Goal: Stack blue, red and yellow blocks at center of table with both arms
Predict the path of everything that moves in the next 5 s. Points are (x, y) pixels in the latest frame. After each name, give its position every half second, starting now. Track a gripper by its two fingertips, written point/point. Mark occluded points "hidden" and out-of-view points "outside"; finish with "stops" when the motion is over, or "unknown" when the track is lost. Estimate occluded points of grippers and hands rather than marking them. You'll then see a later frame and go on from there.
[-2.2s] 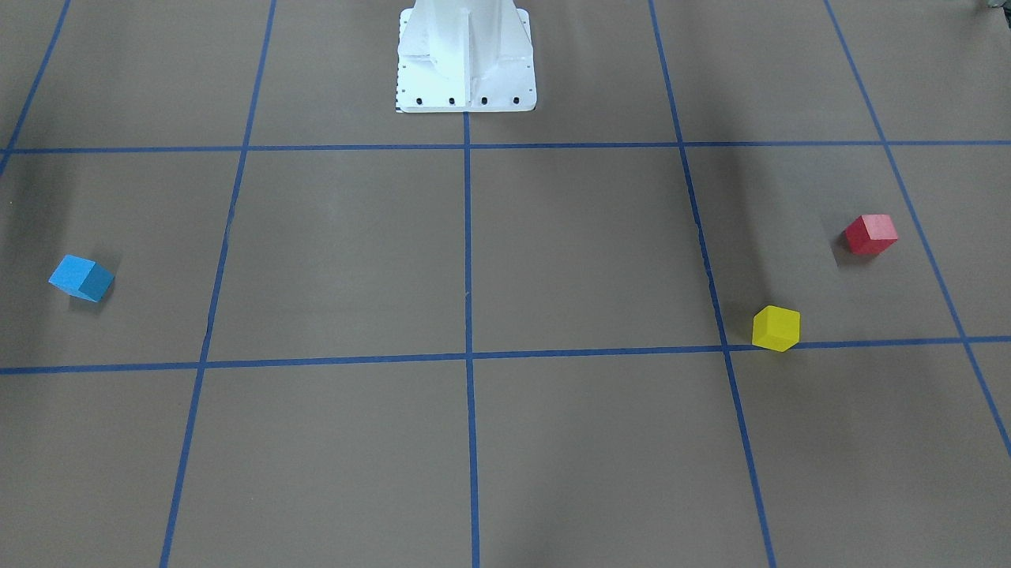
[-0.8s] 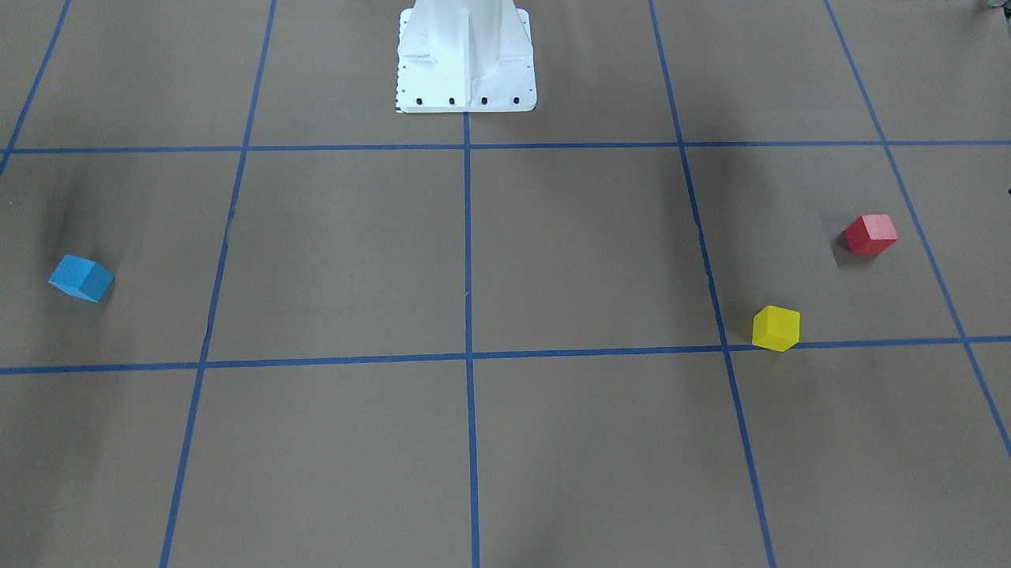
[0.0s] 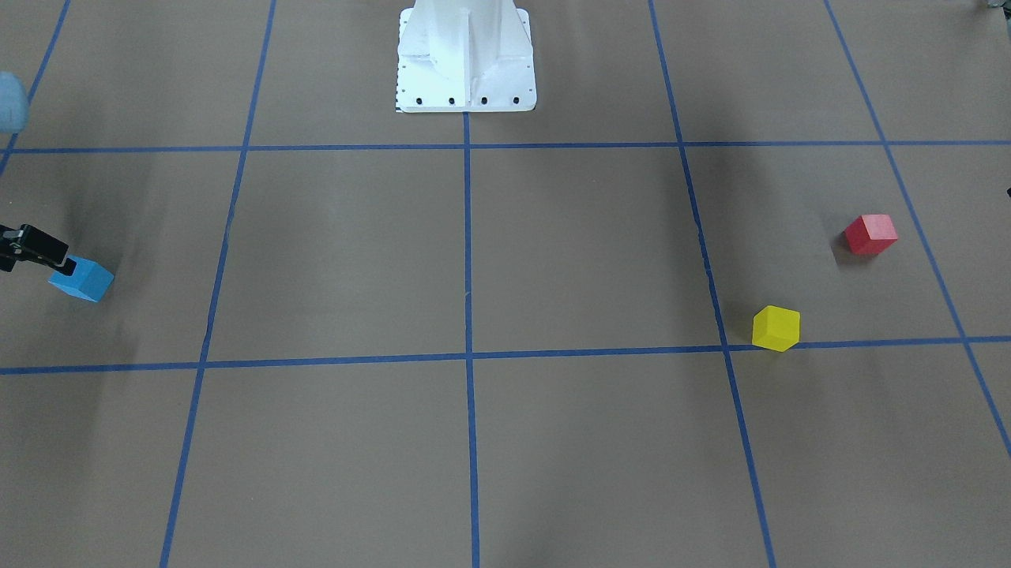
blue block: (81, 278) (80, 280) (79, 282) (83, 284) (221, 287) (358, 286) (483, 267) (478, 269) (474, 272) stops
robot's left gripper: outside outside outside outside/(1006, 194) outside/(1004, 194) outside/(1003, 201) outside/(1004, 205) outside/(1004, 207) outside/(1005, 208) outside/(1006, 210) outside/(989, 229)
robot's right gripper: (72, 269)/(17, 265) (101, 263)/(46, 260) (101, 266)/(48, 261) (100, 276)/(68, 275) (172, 298)/(137, 301) (384, 271)/(347, 277) (498, 257)/(464, 260) (489, 261)/(457, 264) (487, 265)/(448, 268) (498, 260)/(442, 266) (424, 285)/(357, 289)

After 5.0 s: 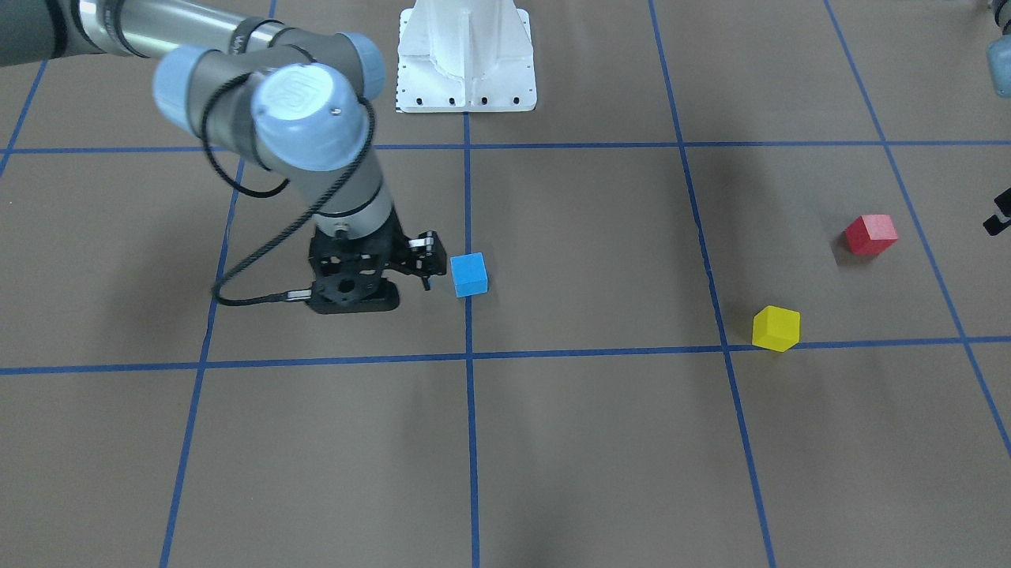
red block: (869, 235) (869, 235) (869, 235) (869, 235) (869, 235) (869, 234) (829, 238) (704, 253) (580, 268) (534, 266) (497, 261)
robot's left gripper: outside/(990, 229) (971, 236)/(921, 241) (932, 230)/(884, 234) (906, 230)/(857, 234) (902, 226)/(854, 230) (889, 233)/(852, 235) (868, 231)/(839, 232) (778, 225)/(743, 229) (588, 261)/(553, 269) (515, 272)/(482, 280) (496, 259)/(463, 265)
robot's right gripper: (425, 284)/(359, 288) (251, 328)/(175, 337) (198, 338)/(119, 348) (191, 339)/(112, 349) (186, 339)/(109, 348) (184, 338)/(106, 347) (181, 339)/(103, 348) (172, 341)/(93, 349) (158, 342)/(79, 348) stops

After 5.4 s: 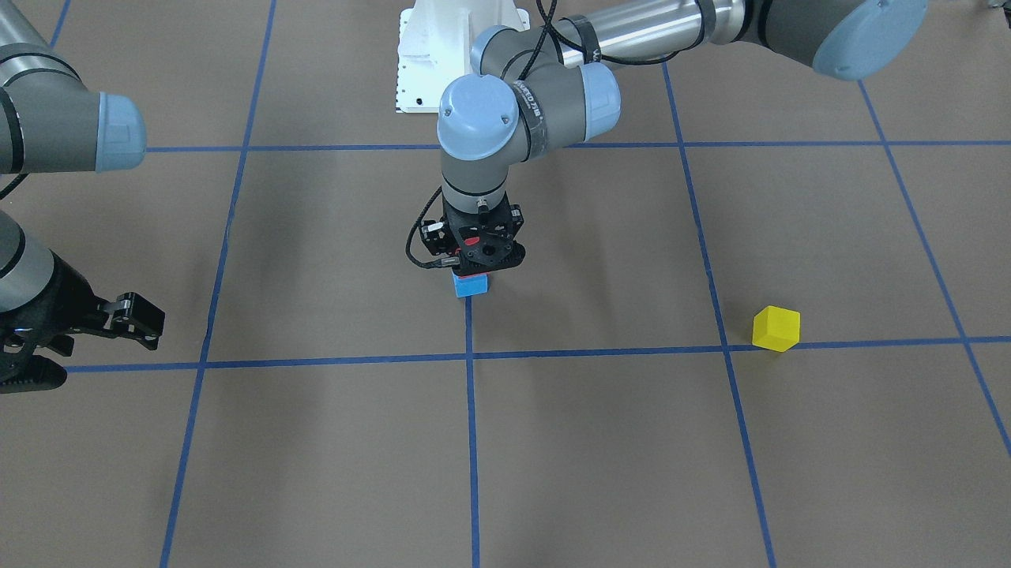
robot's left gripper: (487, 252)/(454, 258) (485, 255)/(452, 260) (492, 252)/(440, 260) (494, 246)/(436, 254) (624, 239)/(559, 236) (768, 262)/(705, 248) (796, 288)/(738, 273) (801, 299)/(744, 284) (805, 321)/(747, 307) (811, 339)/(754, 325) (802, 344)/(755, 333)

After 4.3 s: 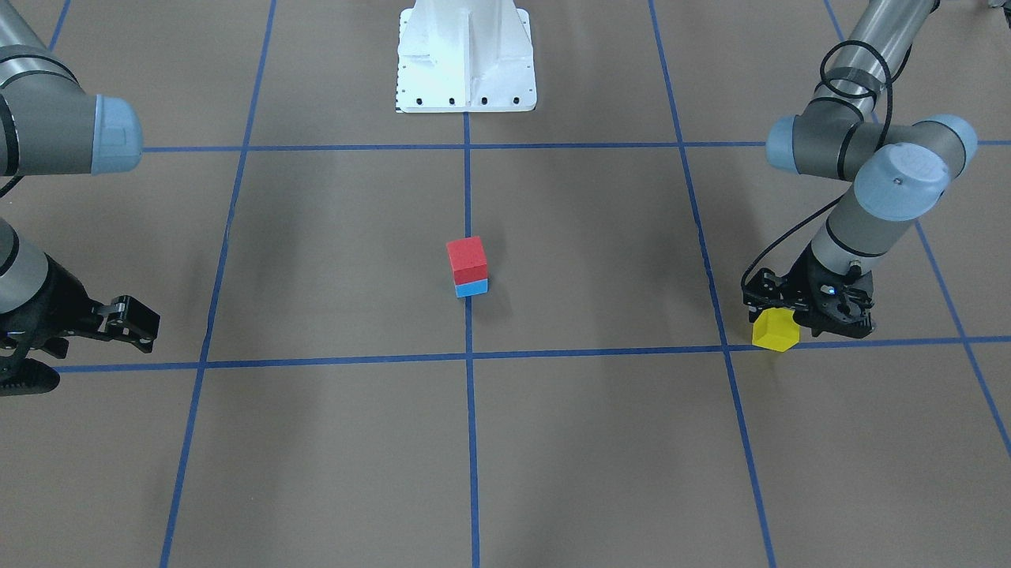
yellow block: (776, 328) (774, 315) (772, 303) (767, 289) (630, 230) (557, 219) (515, 229) (473, 240) (460, 242) stops
robot's left gripper: (811, 333)/(753, 319) (808, 344)/(754, 331) (791, 336)/(759, 329) (787, 301)/(750, 297) (677, 235)/(639, 241) (517, 208)/(481, 217) (495, 247)/(460, 257) (490, 249)/(456, 259) stops

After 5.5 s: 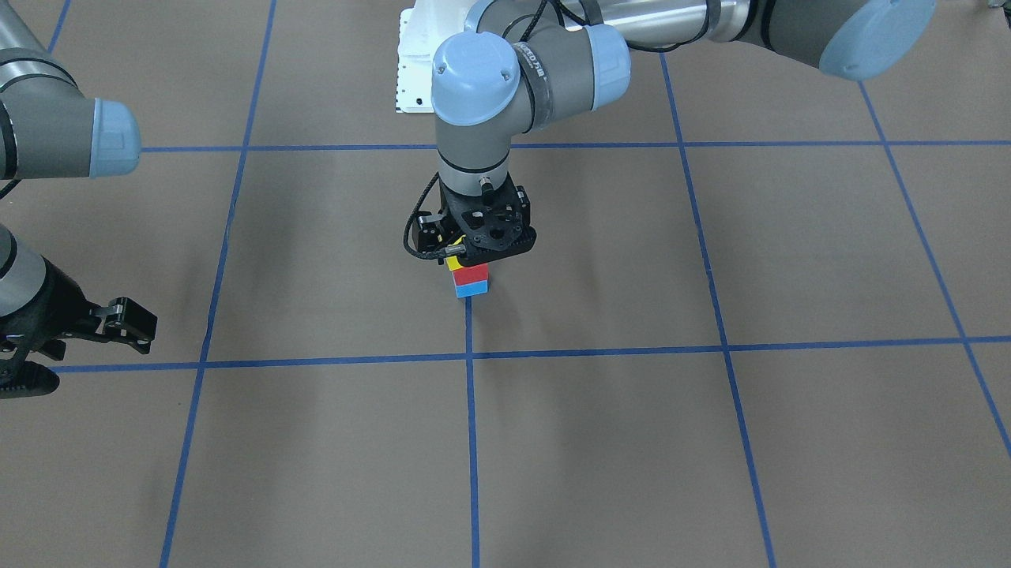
robot's left gripper: (499, 245)/(445, 259) (505, 237)/(444, 250) (643, 183)/(576, 184) (855, 183)/(783, 183) outside/(998, 193) outside outside outside outside stops
robot's right gripper: (145, 345)/(66, 351) (144, 345)/(64, 352) (137, 347)/(57, 353) (89, 365)/(6, 372) outside outside outside outside outside outside outside

